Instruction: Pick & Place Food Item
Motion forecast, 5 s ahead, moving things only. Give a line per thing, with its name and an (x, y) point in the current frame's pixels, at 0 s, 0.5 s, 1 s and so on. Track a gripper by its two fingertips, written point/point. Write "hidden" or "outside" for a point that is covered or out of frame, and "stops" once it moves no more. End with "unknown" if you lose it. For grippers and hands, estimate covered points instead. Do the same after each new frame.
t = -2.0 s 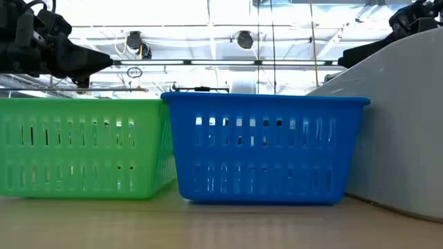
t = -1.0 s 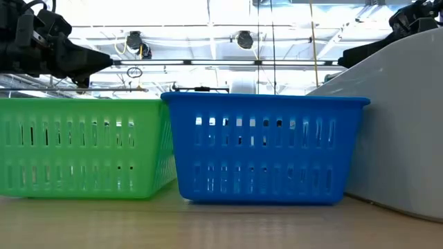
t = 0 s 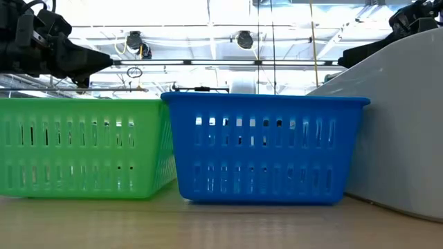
robot's right gripper: (343, 62)/(337, 68) (343, 62)/(337, 68) (343, 62)/(337, 68) (343, 62)/(337, 68) (343, 62)/(337, 68) (345, 33)/(338, 50) (338, 43)/(335, 57) (291, 89)/(300, 95) (272, 142)/(287, 144) (275, 160)/(291, 161) (280, 161)/(287, 161)

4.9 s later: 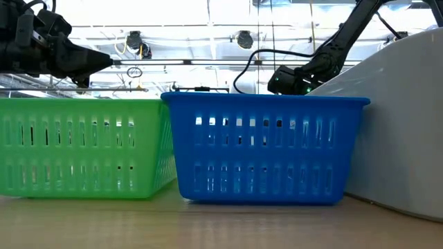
red popcorn bag: hidden hidden hidden (299, 59) (326, 24) (402, 4) (407, 5) (402, 8) (400, 12) (391, 17) (380, 25)
robot's right gripper: (278, 161)/(289, 161) (282, 160)/(283, 160) (271, 112)/(271, 112) (287, 51)/(287, 51) outside outside outside outside (388, 1)/(388, 1) (394, 20)/(394, 20) (394, 23)/(394, 24)

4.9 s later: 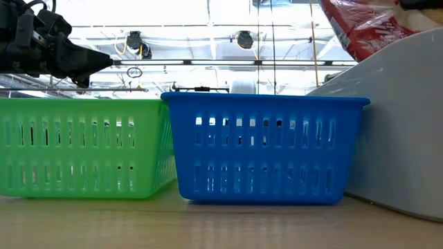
red popcorn bag: (383, 22) (365, 41) (352, 54) hidden hidden hidden hidden hidden hidden hidden hidden
robot's right gripper: (394, 23)/(394, 24) (385, 28)/(384, 29) (377, 20)/(372, 43) (370, 9)/(364, 37) (355, 15)/(353, 41) (355, 16)/(353, 40) (317, 40)/(323, 51) (287, 58)/(296, 51) (300, 81)/(307, 81) (299, 101)/(307, 106) (268, 130)/(273, 131)

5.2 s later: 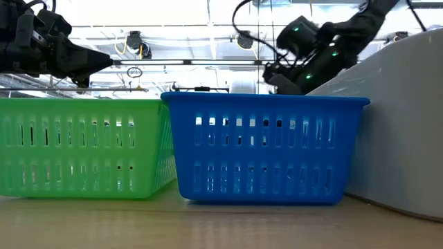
red popcorn bag: hidden hidden hidden hidden hidden (263, 147) (272, 138) (287, 117) (289, 108) (294, 95) (295, 97)
robot's right gripper: (256, 136)/(261, 138) (260, 164)/(265, 163) (277, 167)/(285, 162) (274, 170)/(285, 171) (278, 172)/(283, 172) (271, 154)/(272, 154) (282, 110)/(282, 110) (303, 94)/(303, 94) (305, 93)/(305, 93) (309, 86)/(309, 86) (309, 88)/(309, 88)

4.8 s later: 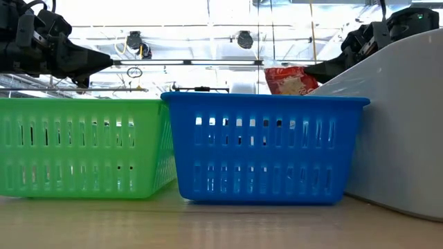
red popcorn bag: (295, 96) (294, 98) (289, 114) (290, 107) (291, 99) (293, 92) (298, 64) (347, 29) (381, 14) (352, 35) (350, 45)
robot's right gripper: (309, 88)/(309, 88) (308, 89)/(308, 89) (306, 100)/(306, 100) (306, 102)/(306, 102) (309, 105)/(309, 105) (308, 72)/(308, 72) (297, 37)/(297, 37) outside outside (354, 12)/(354, 12) (364, 27)/(364, 27)

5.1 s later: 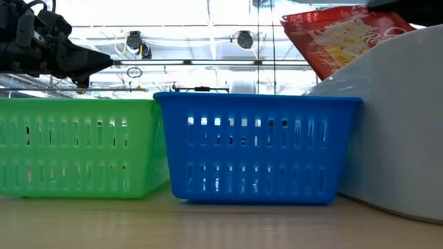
red popcorn bag: (350, 46) (357, 40) (357, 38) hidden hidden hidden hidden hidden hidden hidden hidden
robot's left gripper: (113, 62)/(110, 59) (113, 62)/(110, 59) (113, 62)/(110, 59) (113, 62)/(110, 59) (113, 62)/(110, 59) (113, 62)/(110, 59) (113, 62)/(110, 59) (113, 54)/(110, 50) (113, 41)/(110, 37) (118, 74)/(118, 68) (108, 129)/(115, 106)
robot's right gripper: (364, 28)/(364, 28) (370, 29)/(370, 29) (373, 17)/(367, 36) outside/(358, 9) outside/(335, 14) outside (339, 33)/(336, 44) (346, 42)/(343, 52) (346, 66)/(341, 75) (338, 77)/(333, 86) (336, 80)/(332, 89)

